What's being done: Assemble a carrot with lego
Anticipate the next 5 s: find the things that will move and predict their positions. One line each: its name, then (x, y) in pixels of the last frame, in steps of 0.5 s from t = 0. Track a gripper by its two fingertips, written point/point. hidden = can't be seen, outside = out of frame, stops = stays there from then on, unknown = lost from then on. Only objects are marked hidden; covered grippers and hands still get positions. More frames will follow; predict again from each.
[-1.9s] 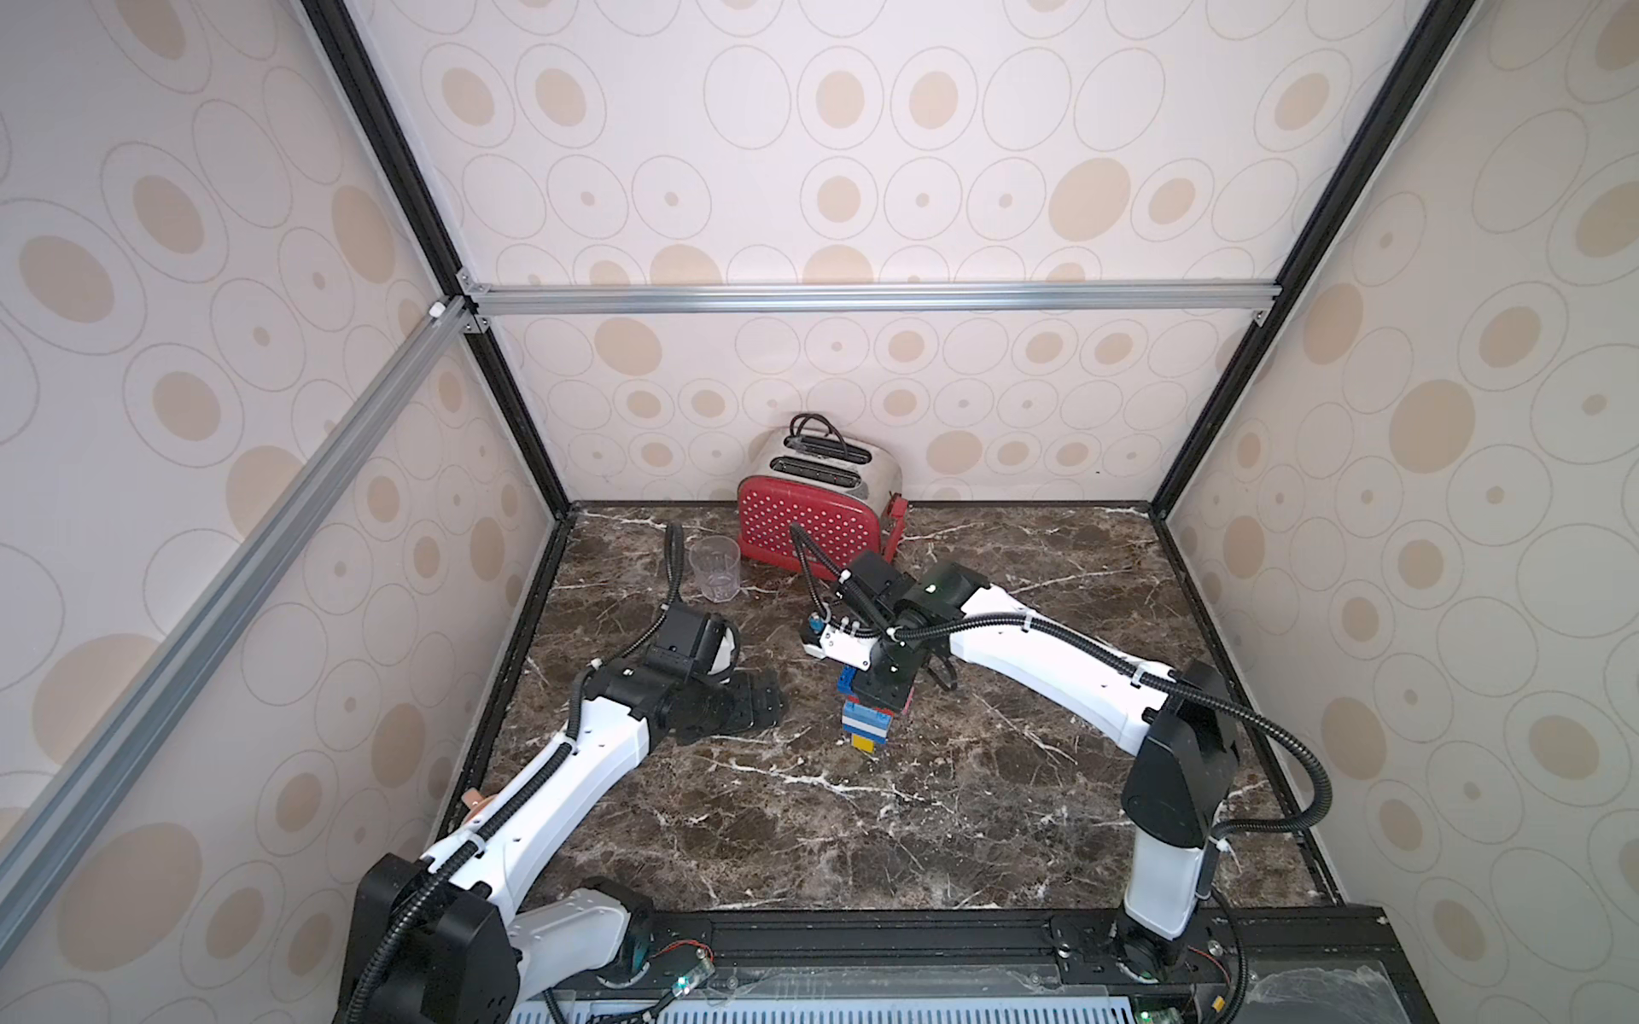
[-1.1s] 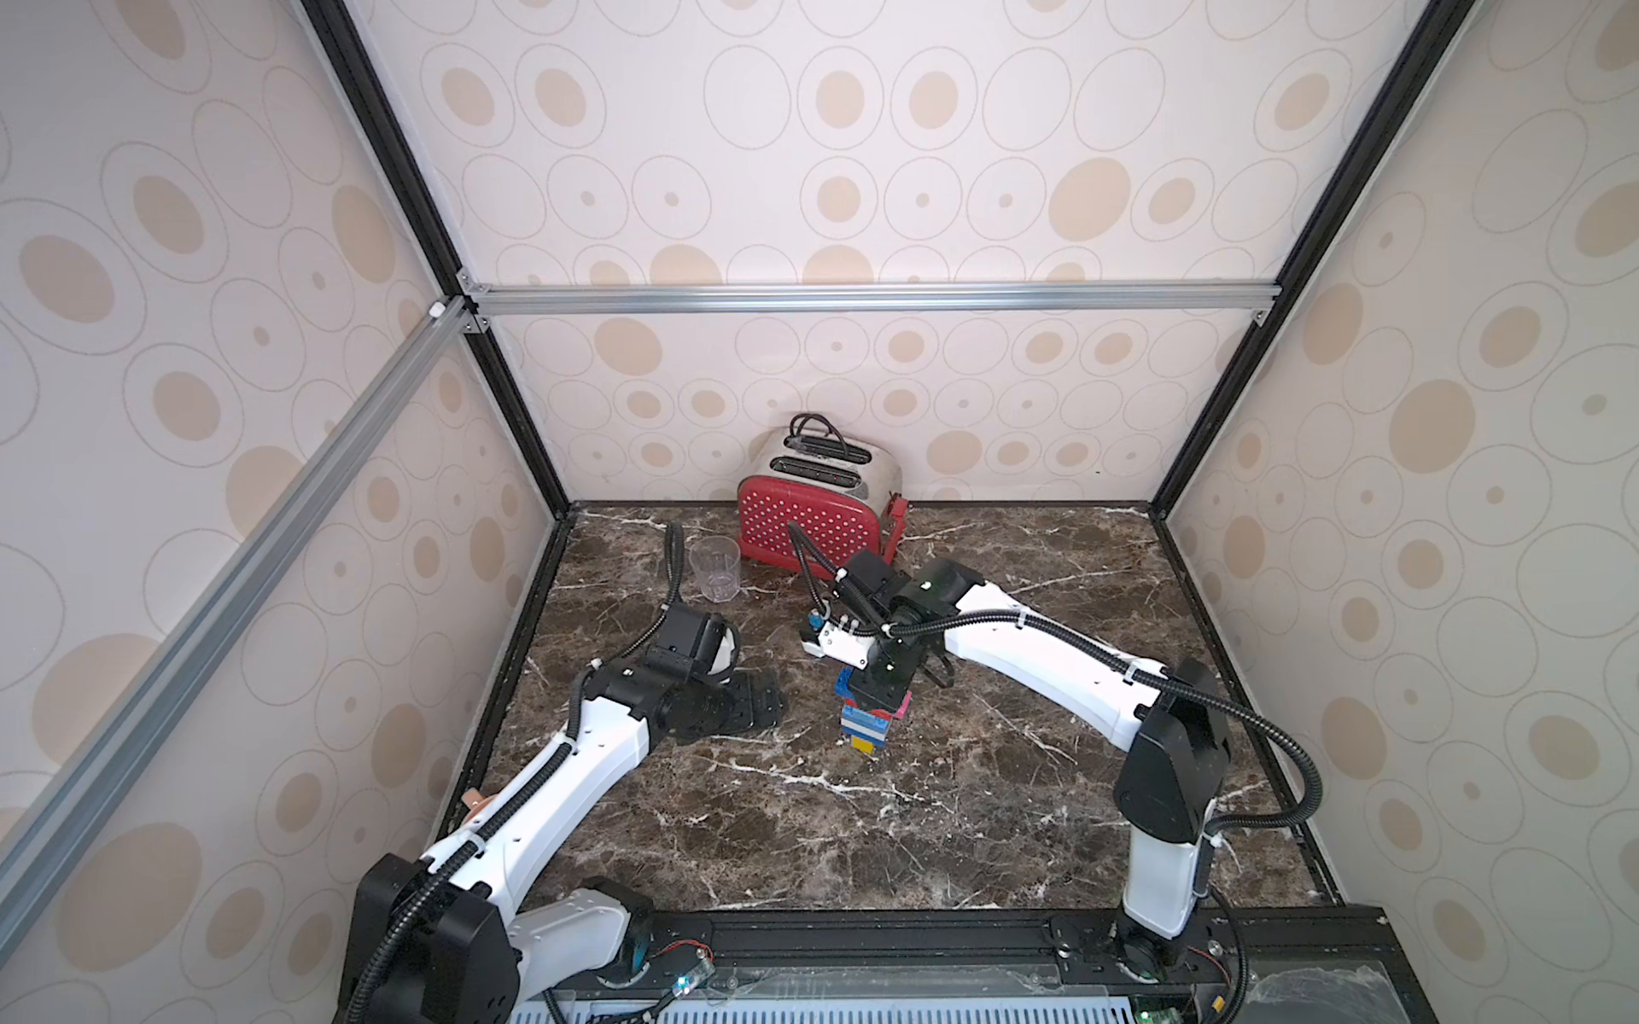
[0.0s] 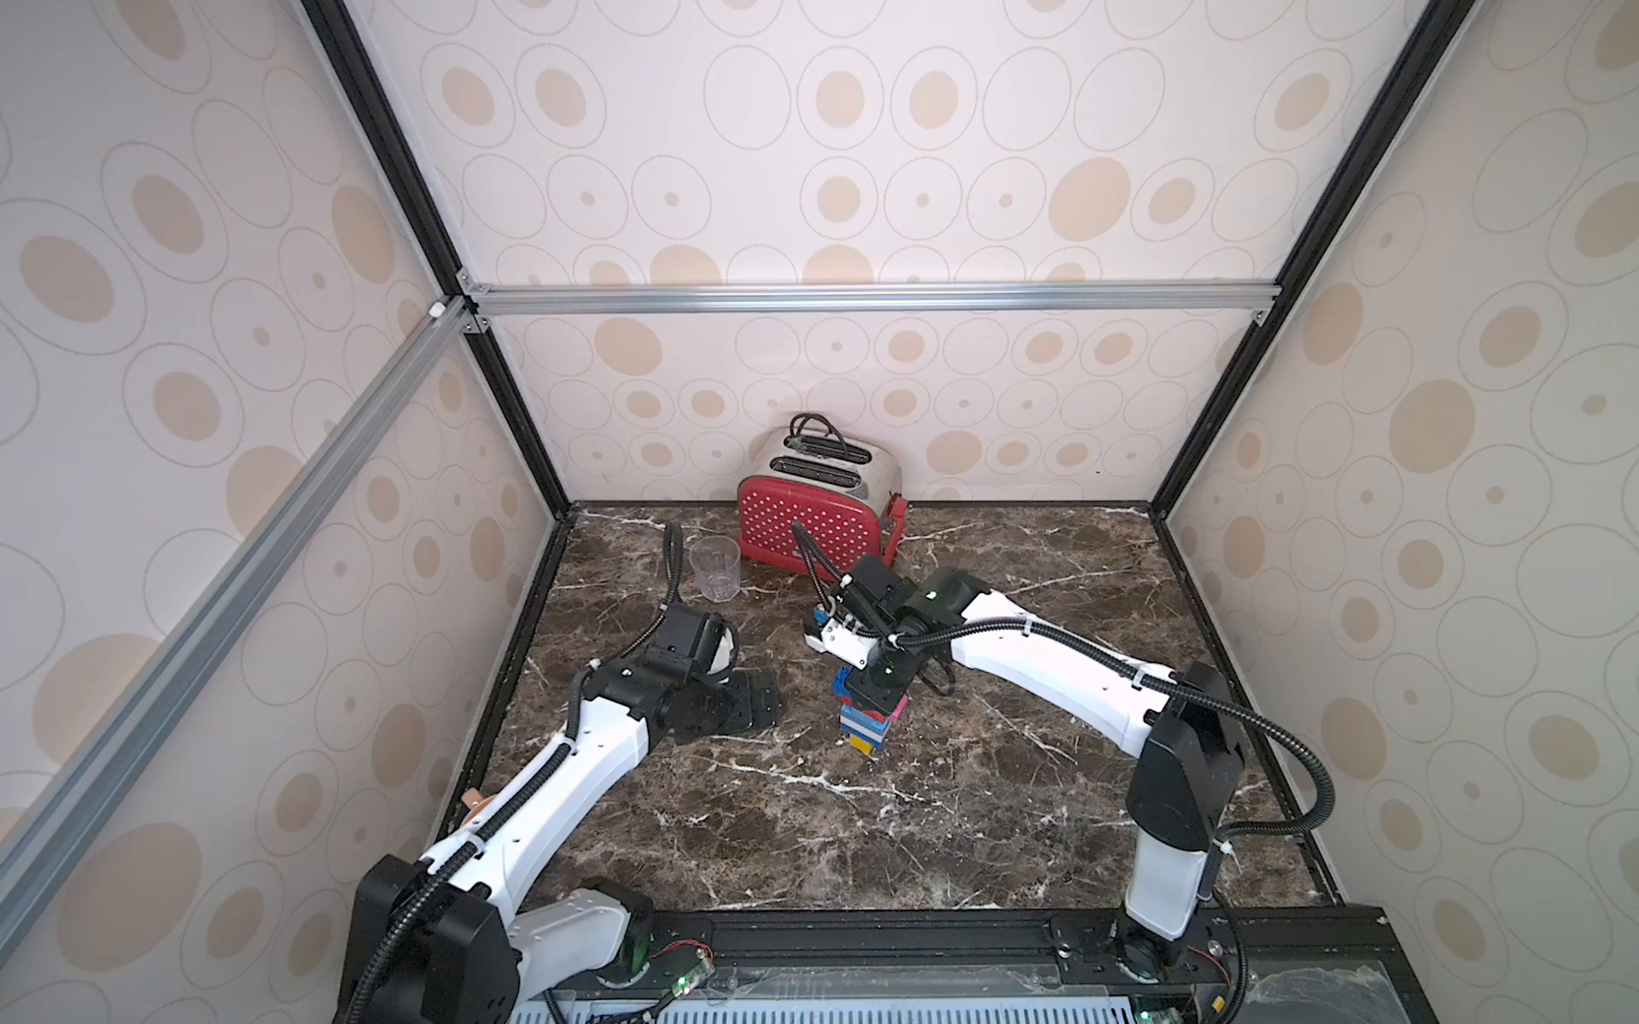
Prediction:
right gripper: (873, 707)/(886, 689) (871, 707)/(884, 689) (871, 704)/(884, 686) (871, 702)/(886, 686) (879, 728)/(898, 711) (899, 791)/(925, 771) (866, 763)/(891, 742) (858, 742)/(886, 724) (856, 731)/(884, 715) (858, 719)/(884, 707) (863, 714)/(886, 699)

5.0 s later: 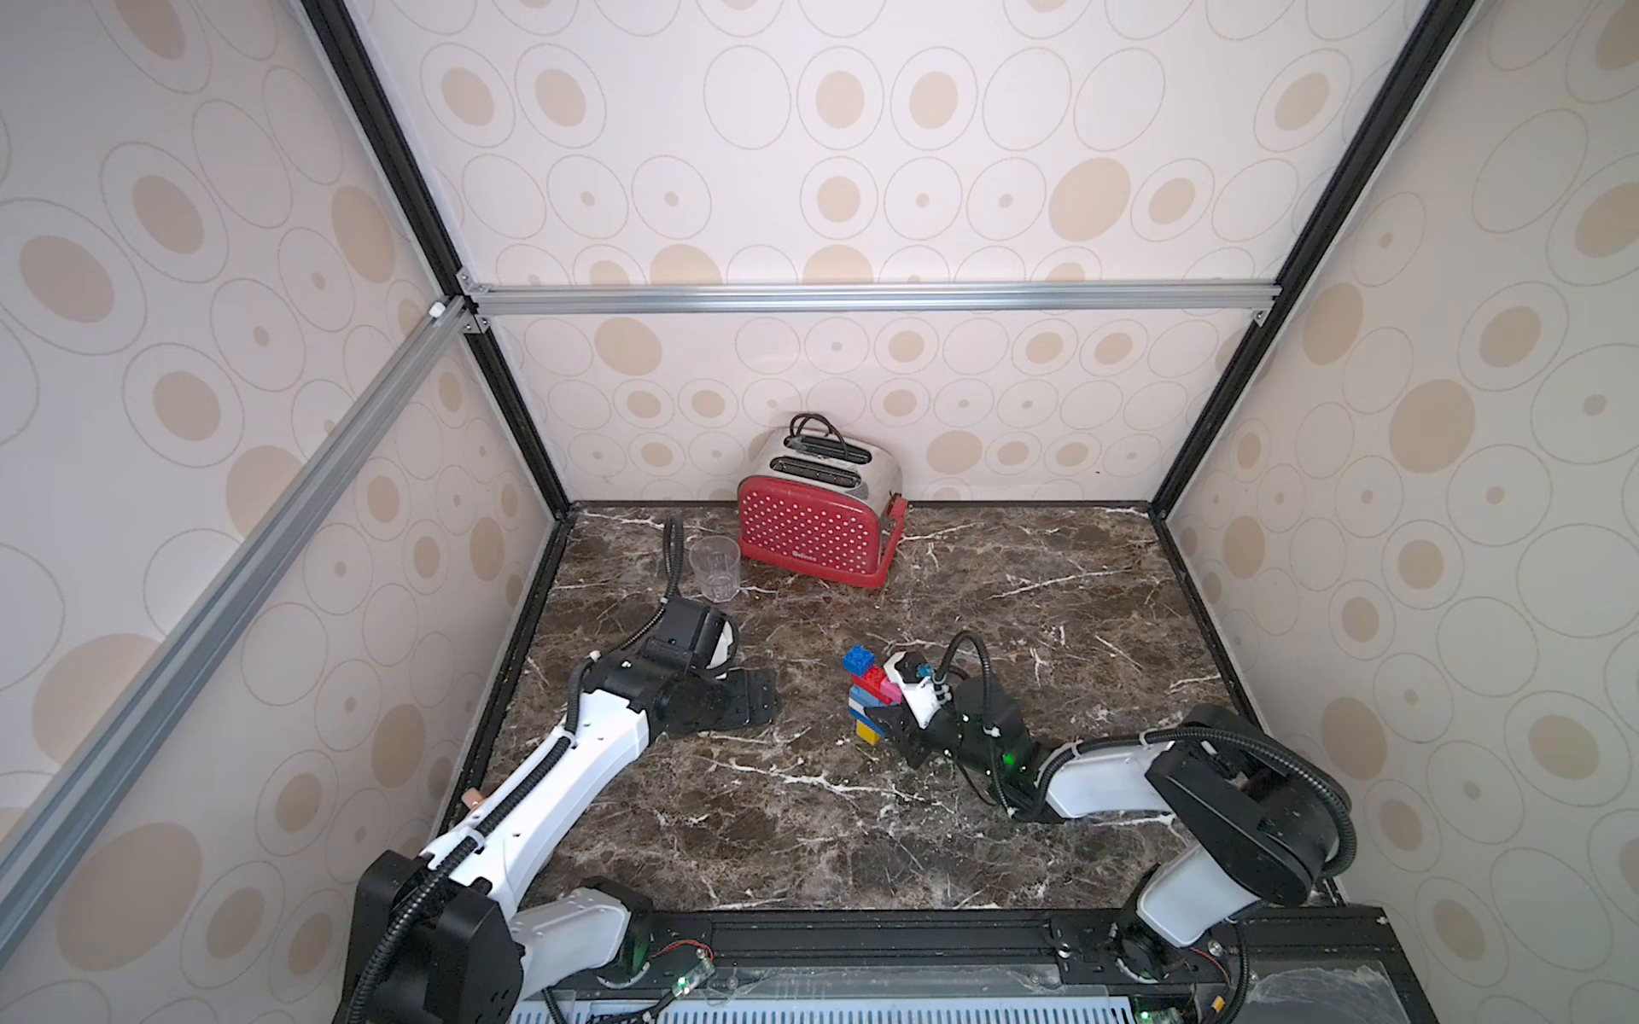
multicolored lego stack: (876, 694) (868, 694) (866, 730) (866, 748) (866, 754) (866, 758) (866, 758) (867, 759) (874, 763) stops
left gripper: (779, 707)/(779, 691) (779, 704)/(779, 689) (779, 700)/(779, 684) (779, 697)/(779, 681) (779, 697)/(779, 682) (779, 699)/(779, 684) (779, 699)/(779, 684) (779, 699)/(779, 684) (779, 697)/(779, 682) (770, 697)/(769, 682) (738, 700)/(736, 685)
right gripper: (863, 714)/(886, 699) (863, 709)/(878, 696) (861, 735)/(874, 720) (863, 746)/(873, 733) (860, 751)/(873, 739) (860, 755)/(873, 742) (860, 755)/(873, 742) (860, 755)/(875, 742) (867, 757)/(887, 749) (891, 748)/(918, 746) (937, 702)/(950, 692)

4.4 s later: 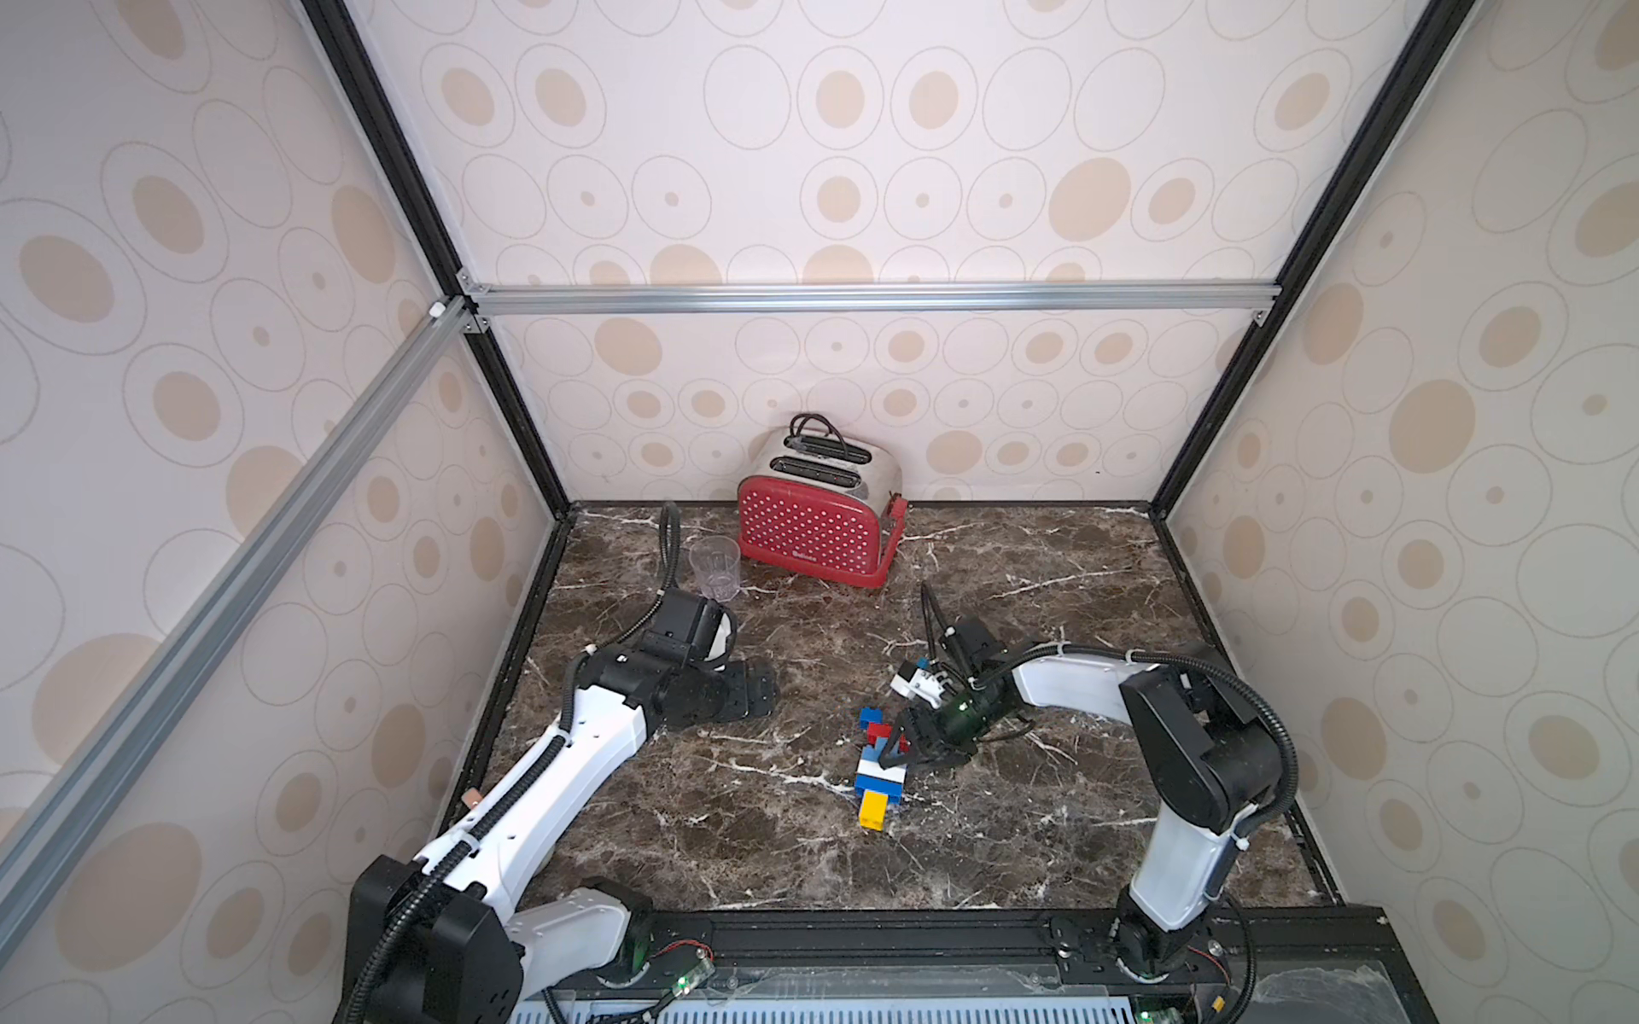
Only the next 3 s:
left gripper: (779, 696)/(779, 681) (746, 699)/(745, 684) (704, 701)/(684, 695) (635, 692)/(600, 687) (630, 684)/(594, 677) (621, 688)/(586, 681) (612, 691)/(579, 686)
right gripper: (878, 760)/(909, 760) (924, 714)/(941, 707) (987, 675)/(993, 662) (1025, 688)/(1027, 668) stops

